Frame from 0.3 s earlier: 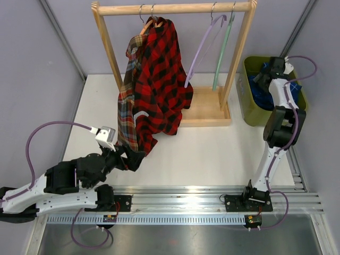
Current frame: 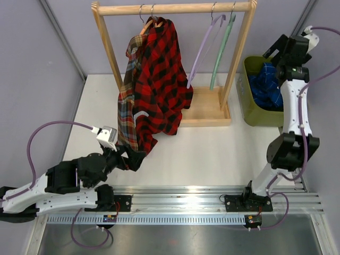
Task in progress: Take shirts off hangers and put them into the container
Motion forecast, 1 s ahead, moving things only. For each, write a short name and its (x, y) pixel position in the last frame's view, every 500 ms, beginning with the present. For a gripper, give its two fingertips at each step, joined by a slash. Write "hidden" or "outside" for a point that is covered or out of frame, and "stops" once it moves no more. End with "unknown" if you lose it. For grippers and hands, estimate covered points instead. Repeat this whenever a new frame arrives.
robot's right gripper: (269, 54)/(285, 66) (235, 102)/(252, 109) (221, 117)/(235, 118)

